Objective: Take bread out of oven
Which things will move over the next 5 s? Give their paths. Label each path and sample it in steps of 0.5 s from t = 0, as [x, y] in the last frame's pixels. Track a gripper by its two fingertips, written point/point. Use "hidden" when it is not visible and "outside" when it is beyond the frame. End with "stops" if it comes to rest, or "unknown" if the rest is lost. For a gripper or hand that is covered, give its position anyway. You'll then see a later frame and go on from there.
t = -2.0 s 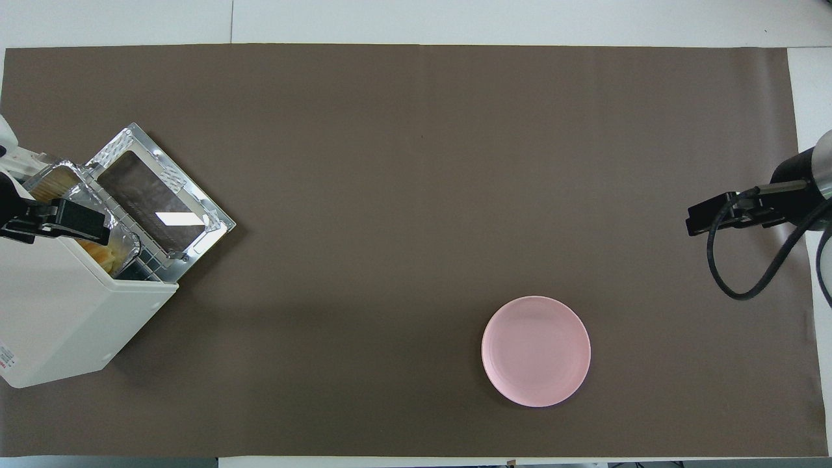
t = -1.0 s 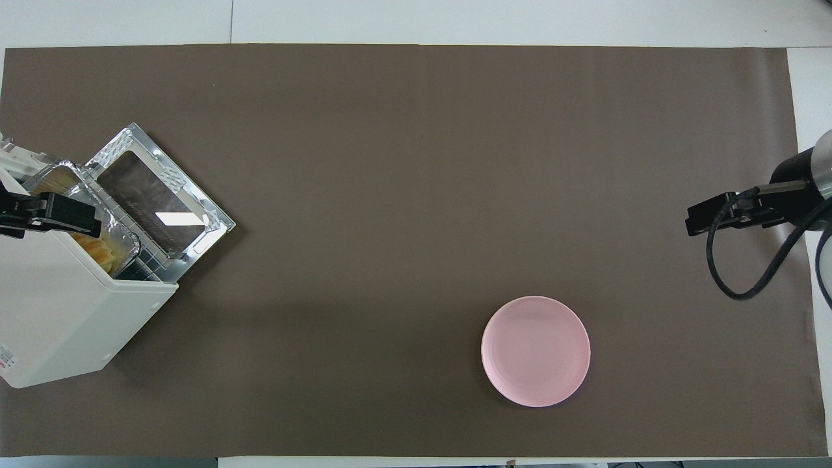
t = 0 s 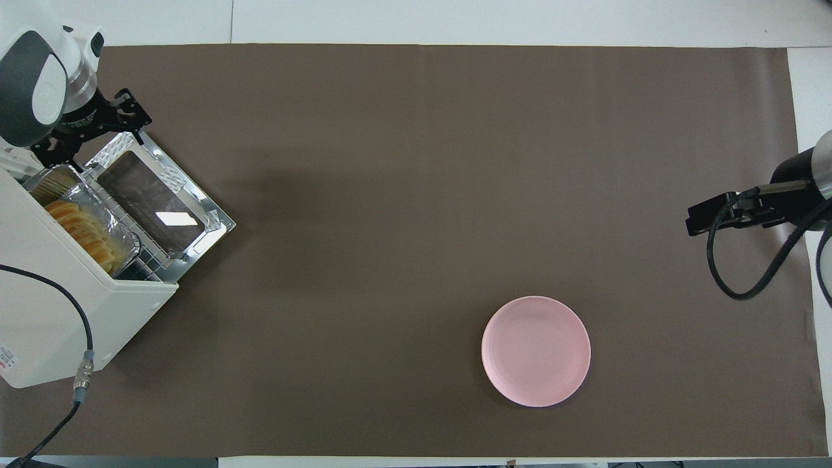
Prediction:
foil tray: [81, 225] [81, 225] [81, 225] [81, 225] [87, 218] [110, 194] [266, 176] [350, 182] [389, 202] [395, 215] [395, 216]
golden bread loaf: [81, 235] [81, 235] [81, 235] [81, 235] [85, 227] [110, 199] [262, 182] [344, 186] [383, 206] [388, 218] [389, 218]
robot's left gripper: [132, 139]/[77, 165] [142, 167]/[90, 193] [144, 183]/[93, 207] [153, 192]/[105, 215] [126, 206]/[120, 210] [151, 174]/[150, 174] [309, 159]/[308, 159] [386, 177]/[385, 177] [425, 213]/[424, 213] [431, 213]/[409, 213] [334, 140]/[280, 155]

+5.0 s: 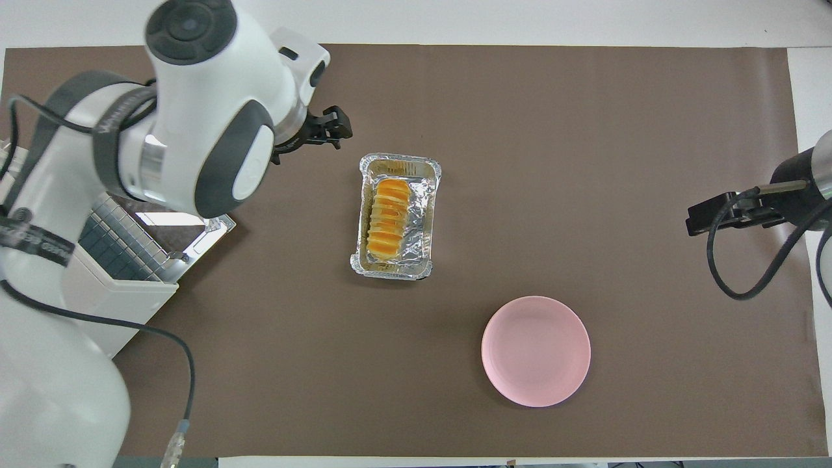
foil tray: [395, 216] [395, 216] [395, 216] [395, 216] [395, 216] [395, 216] [395, 216] [395, 216] [396, 215] [409, 207] [472, 171]
golden bread loaf: [389, 218] [389, 218] [389, 218] [389, 218] [389, 218] [389, 218] [389, 218] [389, 218] [389, 218] [401, 209] [462, 176]
robot's left gripper: [334, 140]/[280, 155] [123, 155]/[54, 174] [67, 242]/outside [65, 255]/outside [77, 250]/[5, 258] stops
robot's right gripper: [764, 219]/[694, 227] [764, 219]/[694, 227] [764, 219]/[694, 227] [764, 219]/[694, 227] [764, 219]/[694, 227] [732, 207]/[667, 228] [559, 226]/[502, 236] [468, 236]/[423, 231] [448, 242]/[418, 234] [434, 234]/[433, 234] [519, 186]/[518, 186]

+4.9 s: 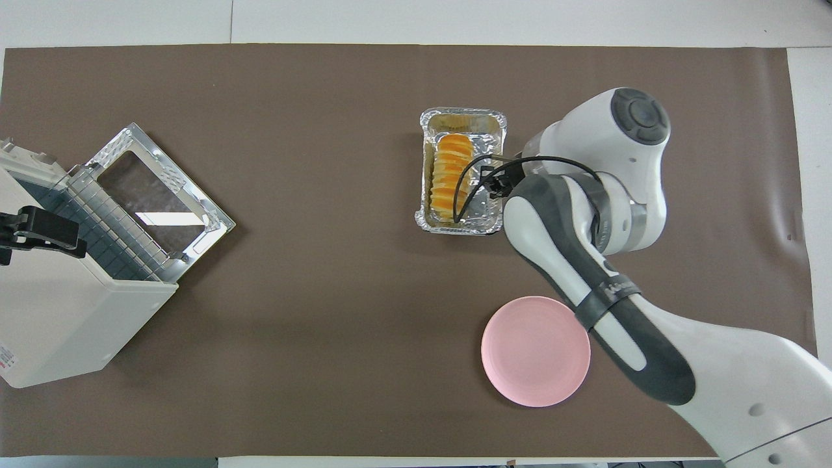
foil tray: [462, 170] [537, 175] [542, 185] stops
golden bread loaf: [451, 175] [524, 180] [529, 189] [530, 191] [530, 191] [530, 191] [532, 186] [538, 201] [550, 274] [553, 331] [547, 345]
robot's right gripper: [500, 192]/[499, 192] [576, 194]/[575, 194] [588, 199]/[574, 197] [573, 181]/[529, 180] [562, 186]/[519, 185] [550, 194]/[527, 193] [540, 192]/[536, 192] [550, 187]/[547, 187] [553, 278]/[549, 278] [566, 341]/[563, 341] [553, 350]/[549, 350]

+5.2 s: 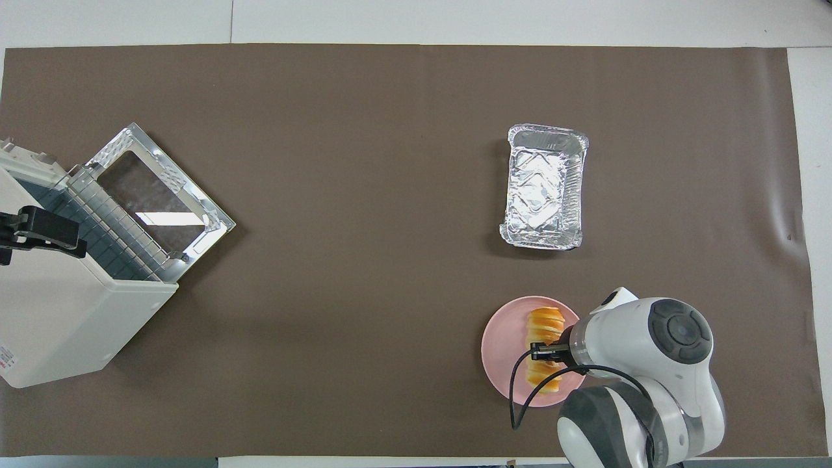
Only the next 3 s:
robot's right gripper: [554, 353]/[550, 353] [572, 340]/[533, 341] [641, 262]/[586, 266] [739, 217]/[669, 227] [760, 209]/[687, 219] [777, 211]/[705, 218] [779, 217]/[705, 217]

